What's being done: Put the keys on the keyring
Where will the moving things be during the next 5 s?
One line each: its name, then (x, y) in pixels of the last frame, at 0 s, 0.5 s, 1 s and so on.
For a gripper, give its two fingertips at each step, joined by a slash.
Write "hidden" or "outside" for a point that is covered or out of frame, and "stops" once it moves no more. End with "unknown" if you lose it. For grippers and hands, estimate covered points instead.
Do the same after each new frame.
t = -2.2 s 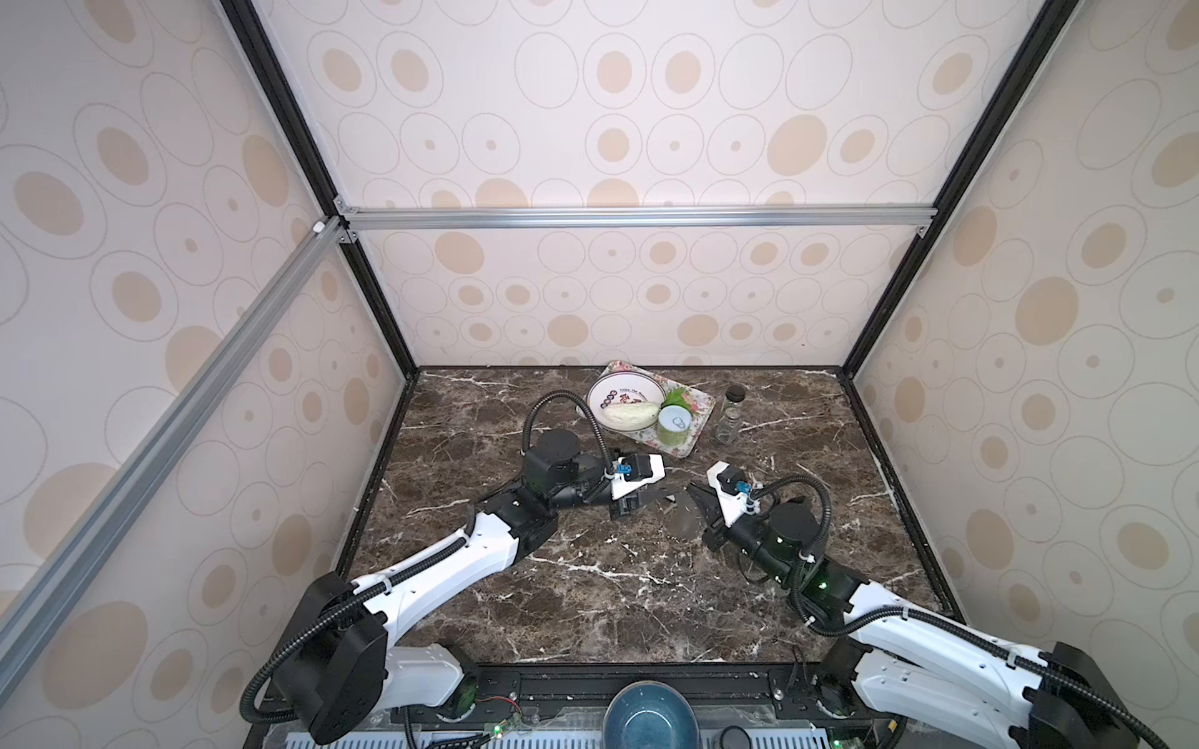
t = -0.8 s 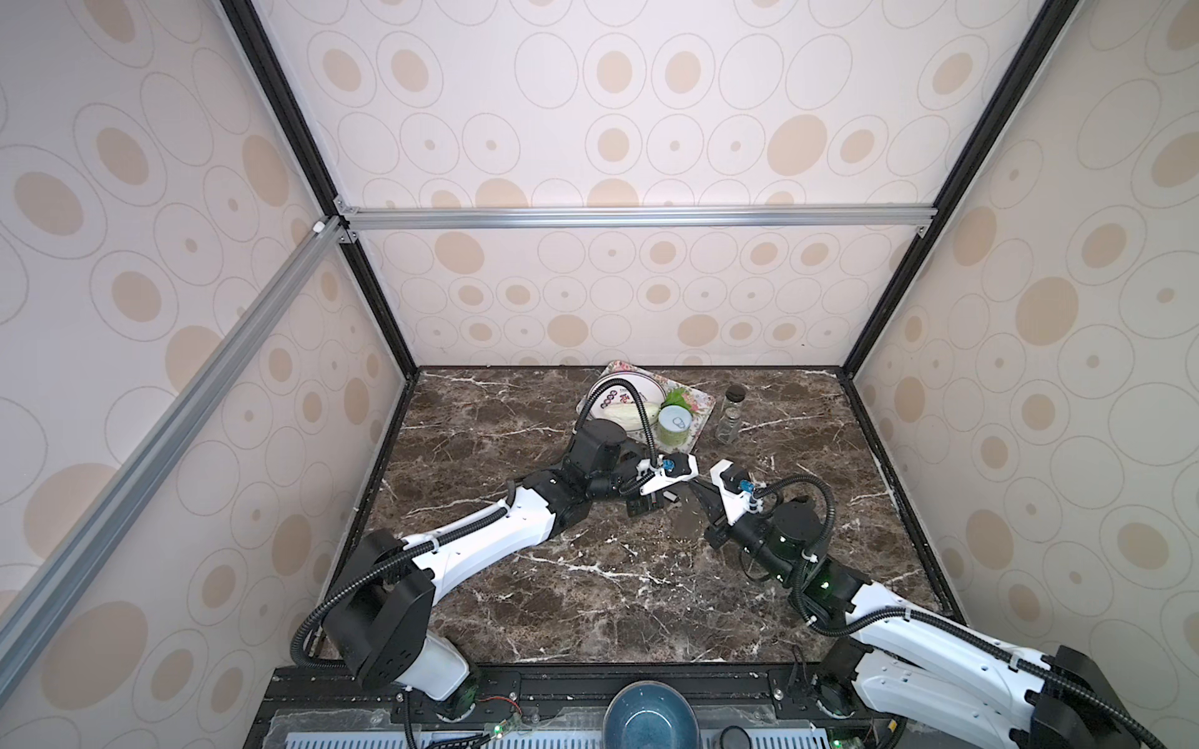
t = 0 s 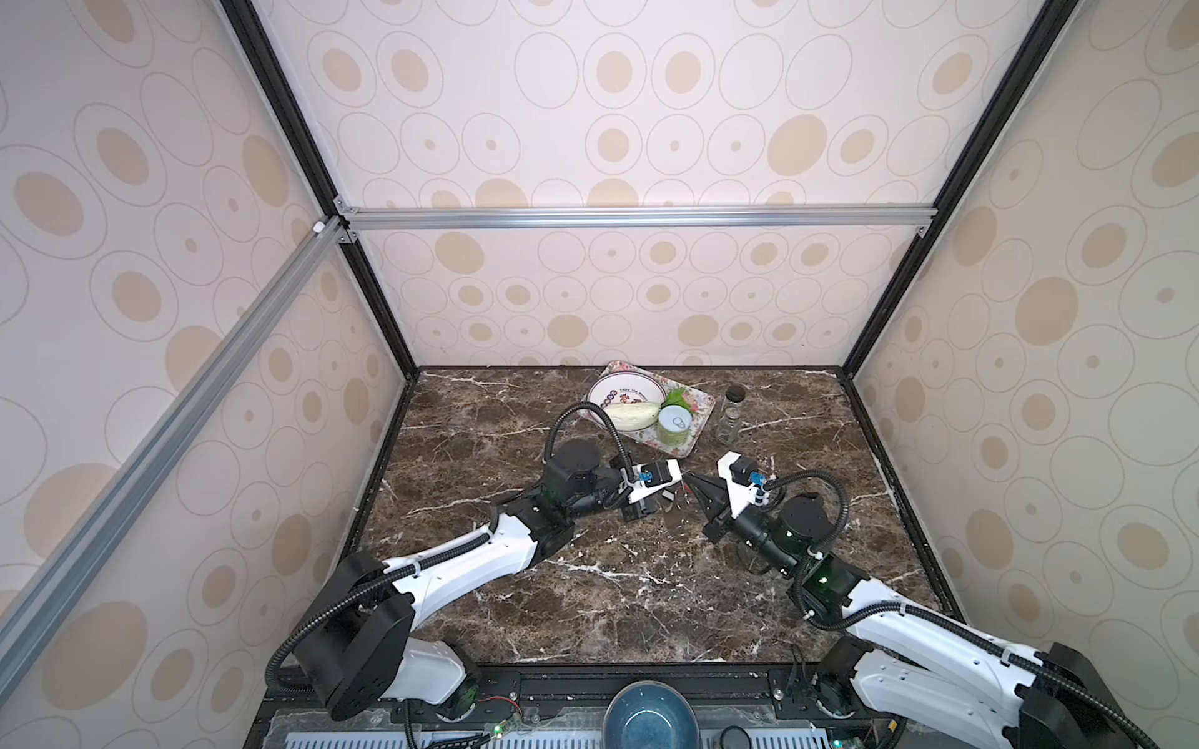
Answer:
robot's left gripper: (682, 476)/(682, 477) (681, 475)/(681, 475) (678, 481)/(678, 481) (683, 488)/(683, 488) (683, 486)/(686, 501) (685, 481)/(688, 499) (687, 480)/(690, 497) (688, 477)/(691, 493) (688, 477)/(692, 493) (692, 477)/(695, 494) (692, 486)/(694, 502)

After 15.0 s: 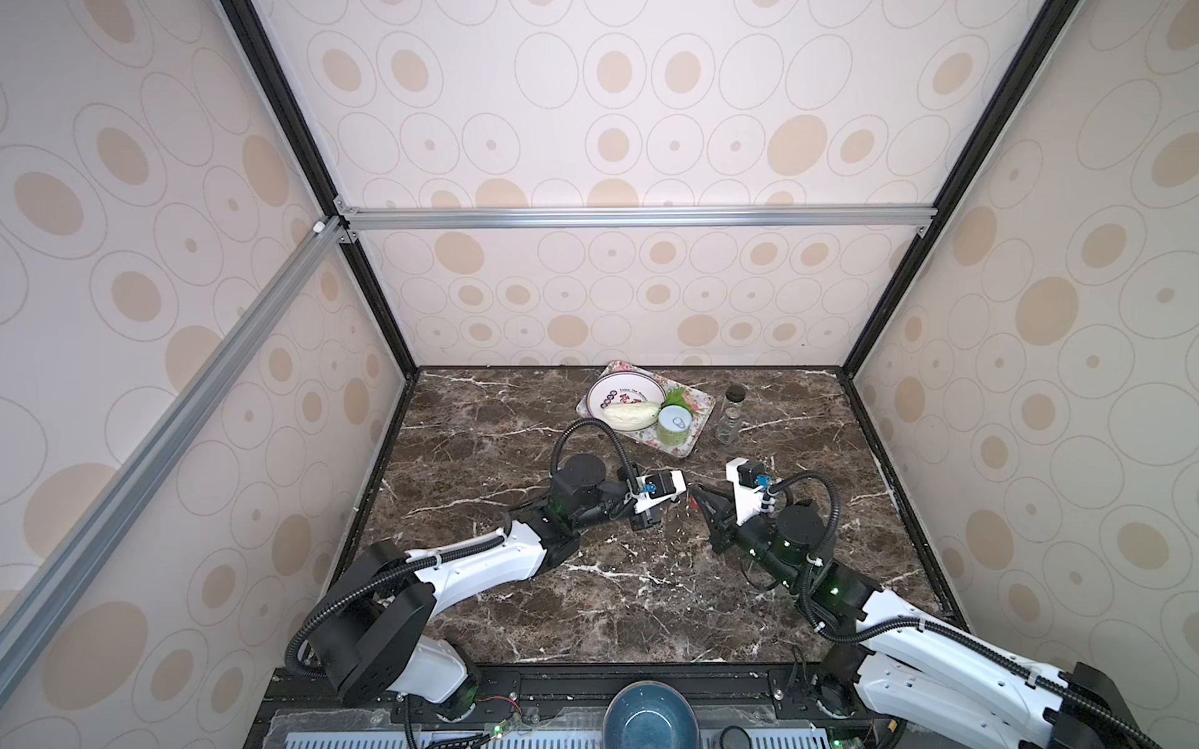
robot's left gripper: (689, 485)/(689, 485) (688, 477)/(688, 477) (689, 479)/(689, 479) (692, 493)/(692, 493) (693, 499)/(693, 499) (691, 495)/(691, 495) (690, 494)/(690, 494) (689, 491)/(689, 492) (684, 476)/(687, 486) (628, 436)/(640, 450) (577, 411)/(596, 422)
robot's right gripper: (695, 489)/(700, 486) (697, 492)/(704, 488) (688, 499)/(700, 490) (687, 499)/(701, 490) (687, 500)/(698, 492) (691, 495)/(692, 495) (693, 494)/(694, 494) (695, 494)/(695, 494) (693, 502)/(693, 501) (675, 505)/(676, 505) (660, 481)/(661, 481)

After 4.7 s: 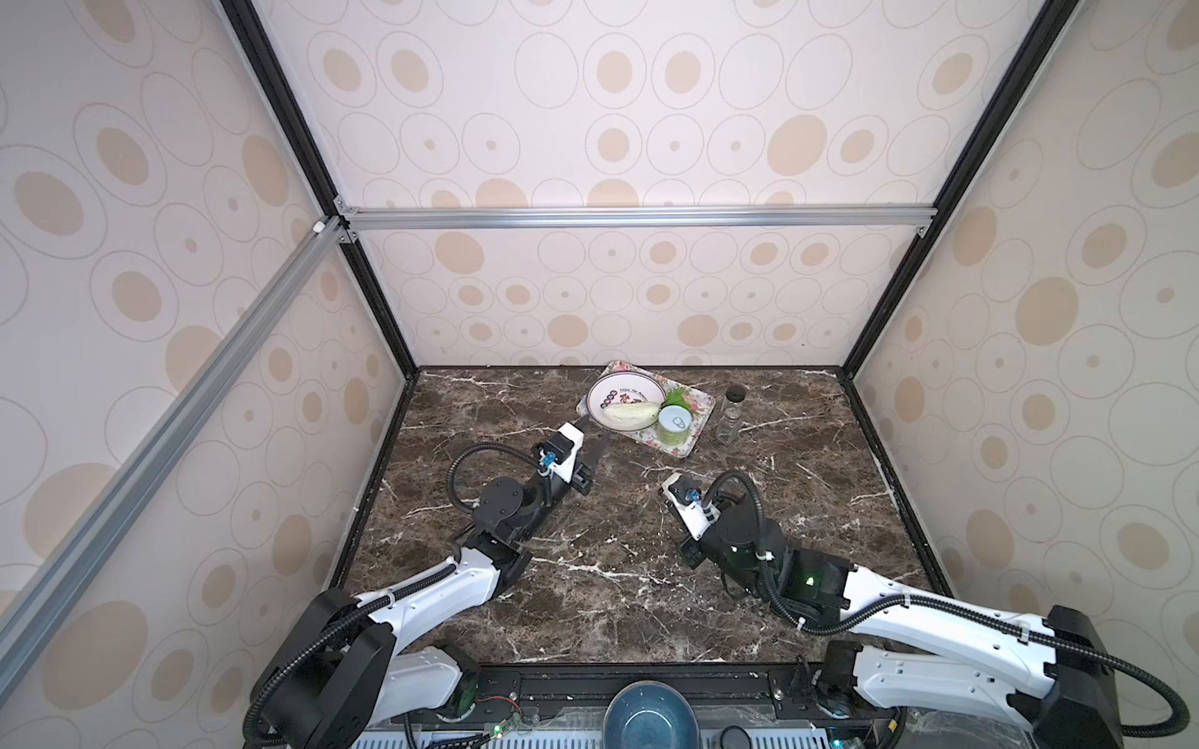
large gray metal keyring disc: (682, 517) (680, 520) (682, 527) (690, 540) (699, 552) (701, 557) (701, 561) (668, 542) (631, 525) (621, 524) (621, 531)
robot's left gripper: (591, 418)/(609, 430) (574, 409)/(594, 420) (572, 409)/(593, 420) (572, 408)/(593, 420) (571, 408)/(592, 419) (569, 409)/(590, 420) (564, 411)/(585, 422) (550, 413)/(573, 422) (530, 417)/(556, 425) stops
robot's right gripper: (669, 499)/(669, 499) (668, 499)/(668, 498) (699, 513)/(699, 512) (720, 511)/(720, 511) (730, 505)/(730, 505) (734, 505)/(734, 505) (719, 510)/(719, 510) (689, 500)/(689, 500) (644, 496)/(644, 496) (618, 495)/(618, 495) (636, 505)/(636, 505)

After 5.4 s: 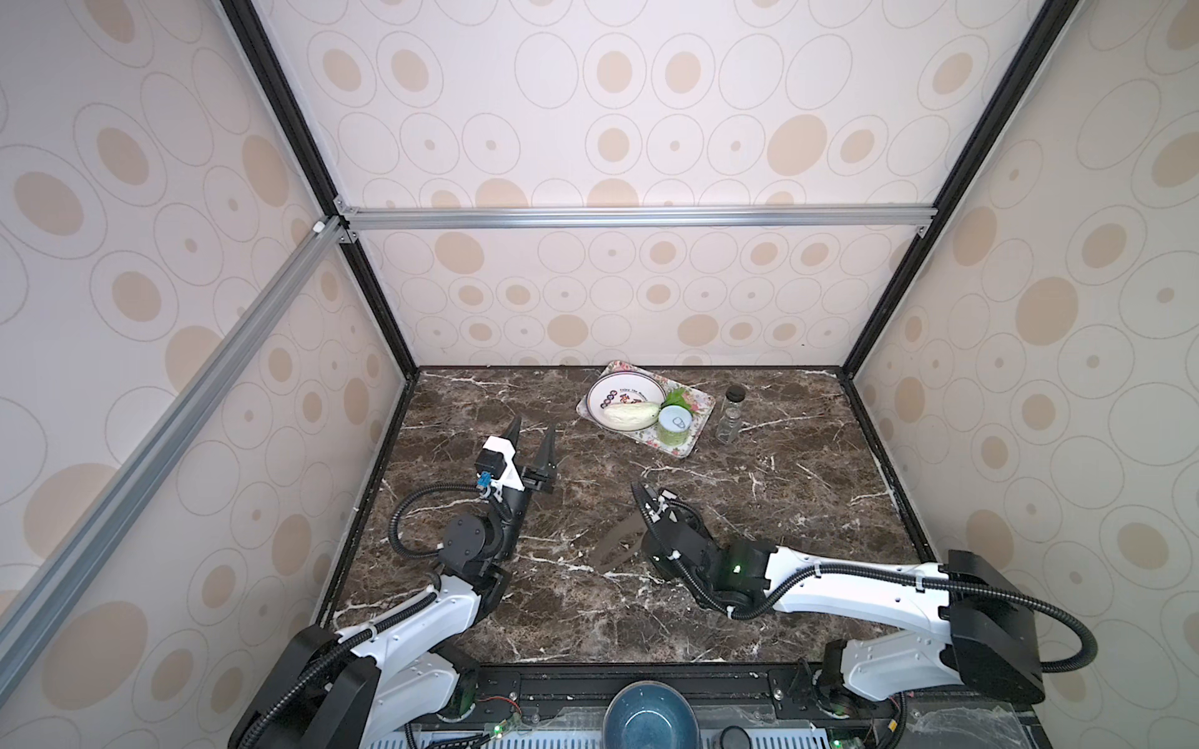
large gray metal keyring disc: (620, 539) (607, 562) (597, 568) stops
robot's right gripper: (662, 524)/(662, 524) (662, 553)/(662, 553) (647, 565)/(649, 564) (645, 563)/(654, 557) (656, 513)/(666, 502) (640, 529)/(646, 513) (646, 544)/(647, 531) (656, 554)/(654, 542) (645, 549)/(641, 539) (642, 553)/(639, 545) (640, 556)/(639, 553)

